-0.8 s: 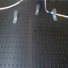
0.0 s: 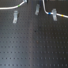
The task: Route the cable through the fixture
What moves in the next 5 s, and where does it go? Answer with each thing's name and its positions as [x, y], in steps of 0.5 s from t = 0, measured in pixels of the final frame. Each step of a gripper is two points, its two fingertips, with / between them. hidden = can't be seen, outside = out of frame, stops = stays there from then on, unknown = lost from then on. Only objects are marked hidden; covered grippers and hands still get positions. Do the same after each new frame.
white cable with colored bands: [44, 5] [43, 4] [40, 2] [38, 2] [37, 2] [36, 2] [35, 4] [35, 6] [35, 6] [35, 6] [35, 6]
robot gripper: outside outside outside [34, 4]/[35, 3] [34, 5]/[35, 4] [33, 5]/[34, 5] [32, 7]/[33, 6] [32, 10]/[33, 9] [33, 11]/[34, 11] [32, 11]/[33, 10] [32, 11]/[32, 10]

